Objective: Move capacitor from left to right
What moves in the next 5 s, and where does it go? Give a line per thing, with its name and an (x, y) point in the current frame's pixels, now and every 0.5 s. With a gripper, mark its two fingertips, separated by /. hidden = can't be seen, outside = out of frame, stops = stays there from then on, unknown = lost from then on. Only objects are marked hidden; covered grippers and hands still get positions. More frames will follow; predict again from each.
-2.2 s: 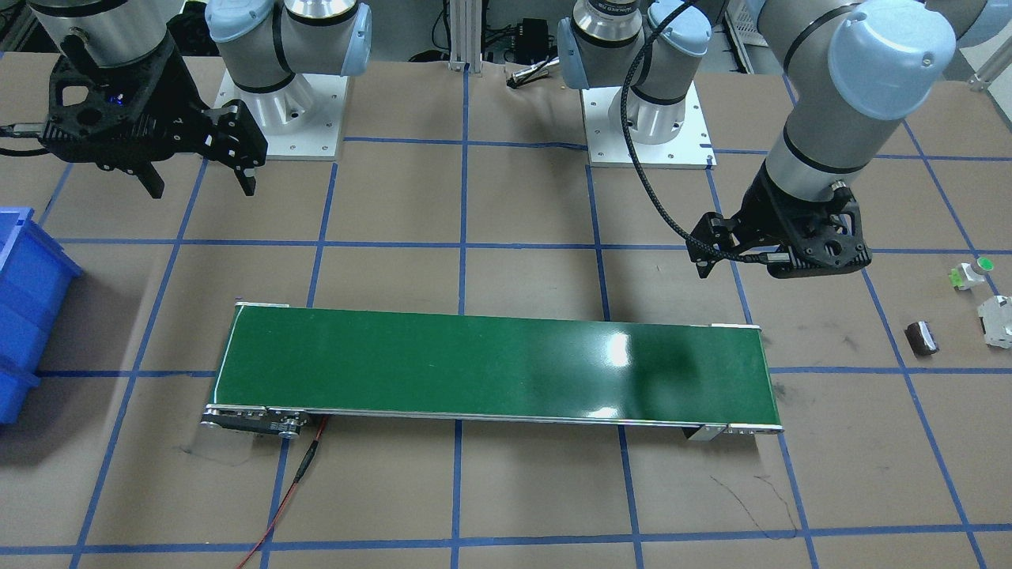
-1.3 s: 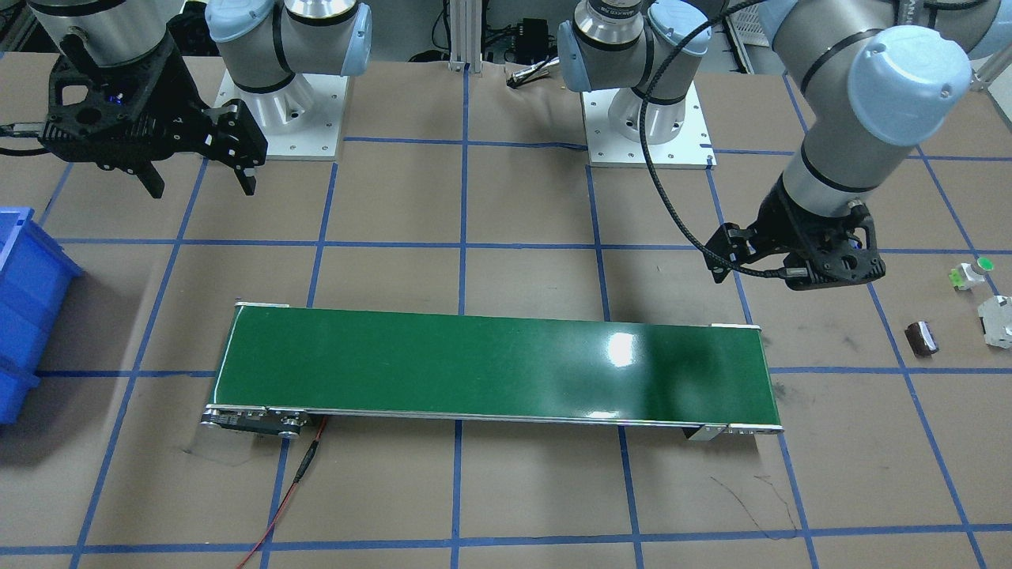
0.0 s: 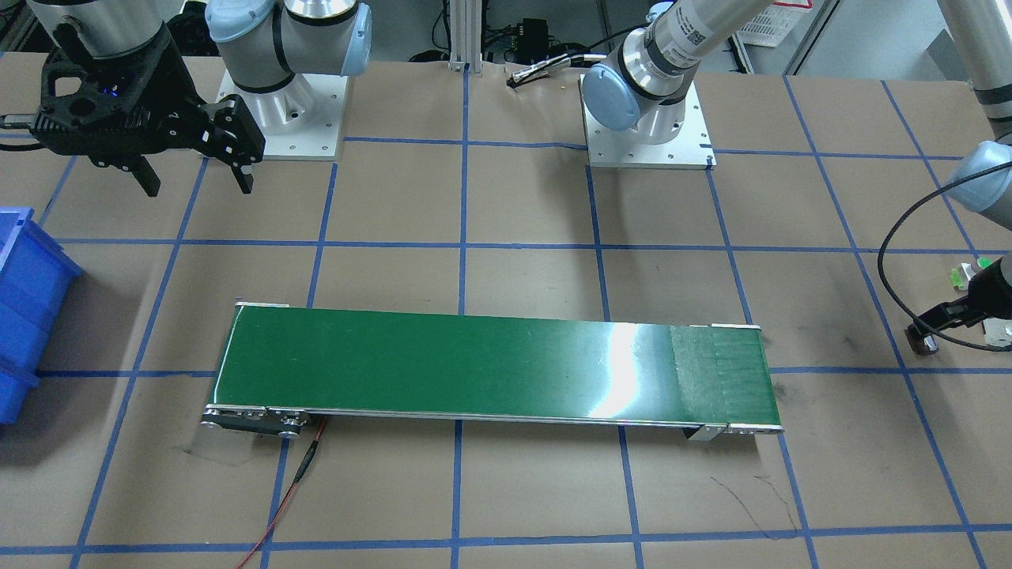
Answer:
dark cylindrical capacitor: (922, 337) (922, 337) (910, 340) (888, 347) (865, 353) (818, 362) (765, 372) (737, 374) (712, 374) (686, 375) (657, 373)
robot's left gripper: (961, 323)/(915, 336) (941, 329)/(899, 341) (931, 332)/(909, 338) (948, 318)/(930, 322) (884, 344)/(859, 342) (807, 363)/(783, 359) (769, 371)/(748, 368) (758, 374)/(738, 372) (761, 334)/(699, 336) (750, 276)/(679, 275) (724, 264)/(652, 259)
robot's right gripper: (247, 191)/(161, 194) (246, 190)/(160, 192) (245, 189)/(158, 192) (245, 189)/(158, 191) (243, 191)/(156, 194) (240, 191)/(152, 194) (240, 187)/(152, 189) (232, 191)/(143, 191) (232, 199)/(143, 199) (254, 261)/(174, 262) (267, 333)/(191, 336)

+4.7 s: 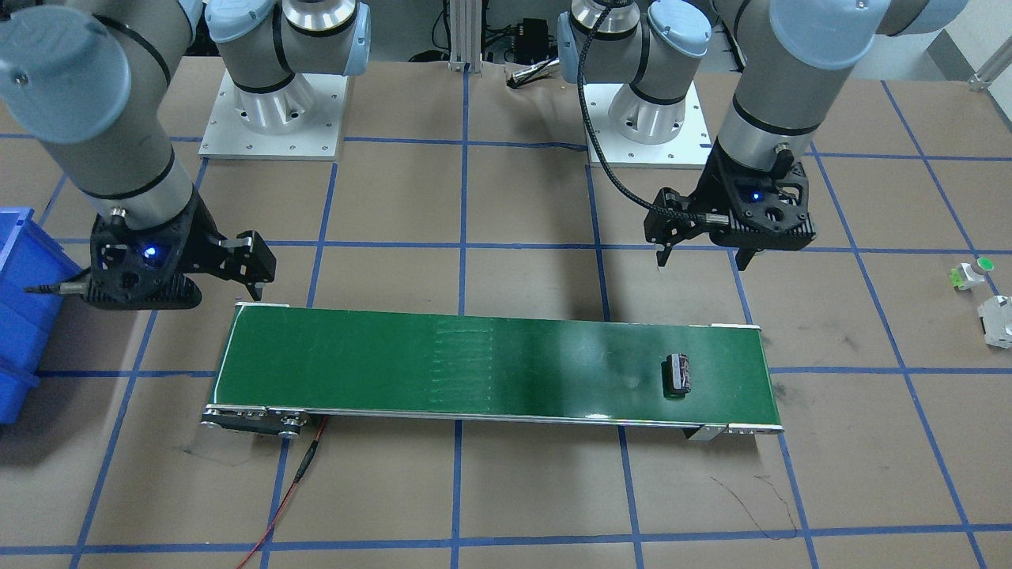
dark cylindrical capacitor: (677, 375) (648, 372) (619, 370) (590, 369) (559, 368) (528, 366) (497, 365) (467, 364) (438, 362) (408, 360) (375, 359)
robot's left gripper: (736, 266)/(664, 263) (723, 266)/(651, 261) (720, 268)/(649, 263) (719, 271)/(648, 265) stops
robot's right gripper: (257, 289)/(178, 291) (270, 345)/(196, 349) (278, 348)/(216, 359) (290, 336)/(233, 348) (289, 336)/(232, 346) (288, 337)/(231, 348) (294, 338)/(237, 346) (303, 338)/(247, 346) (307, 337)/(251, 346) (313, 337)/(256, 347) (317, 345)/(260, 355)

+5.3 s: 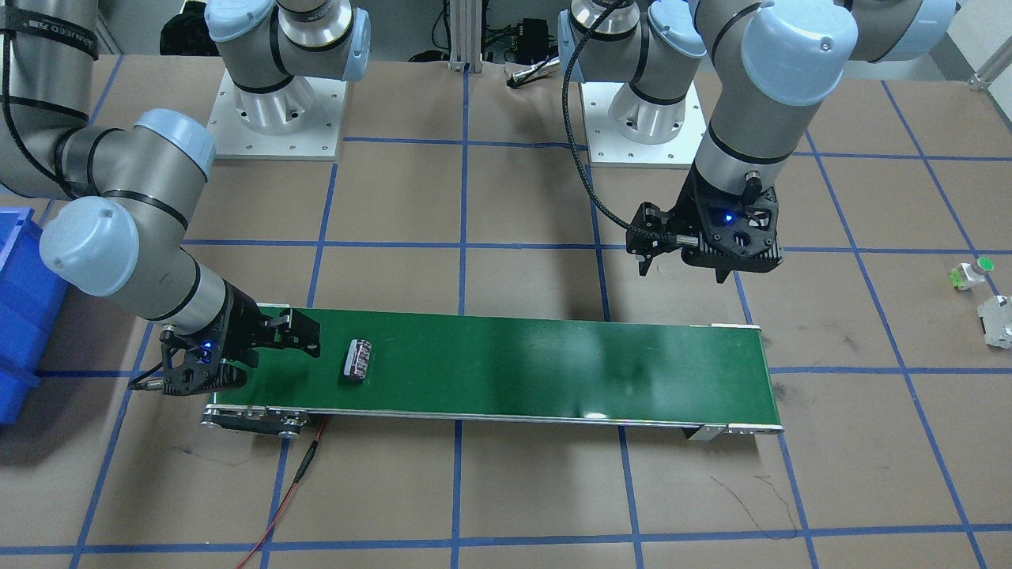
dark cylindrical capacitor: (357, 359) (325, 360) (292, 360) (258, 360) hidden hidden hidden hidden hidden hidden hidden
robot's right gripper: (318, 351)/(261, 361) (320, 359)/(264, 363) (315, 359)/(259, 362) (276, 364)/(252, 365) (189, 370)/(162, 370) outside outside outside outside (10, 227)/outside (239, 205)/(151, 211)

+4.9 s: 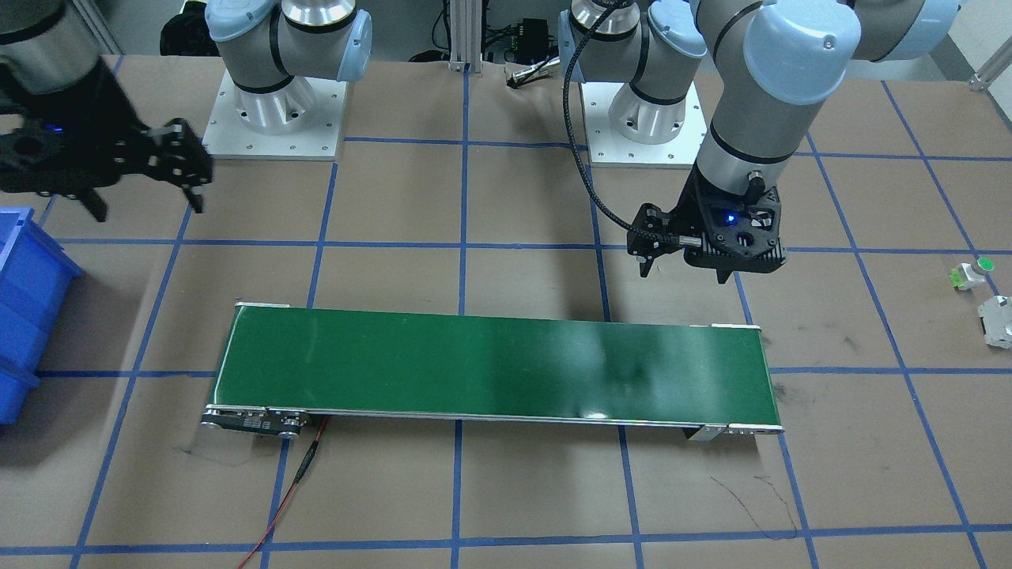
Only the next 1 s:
robot's right gripper: (196, 208)/(106, 216) (297, 198)/(213, 204) (292, 201)/(207, 206)

